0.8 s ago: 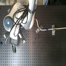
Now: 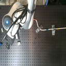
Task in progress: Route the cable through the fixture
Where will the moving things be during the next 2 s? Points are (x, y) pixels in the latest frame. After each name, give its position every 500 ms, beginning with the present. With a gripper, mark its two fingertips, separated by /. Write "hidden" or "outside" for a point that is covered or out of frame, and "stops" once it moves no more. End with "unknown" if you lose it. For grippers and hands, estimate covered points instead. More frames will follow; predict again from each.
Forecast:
robot's right gripper: (19, 27)/(19, 27) (18, 27)/(18, 27) (18, 27)/(18, 26) (18, 26)/(19, 26) (19, 25)/(19, 24)

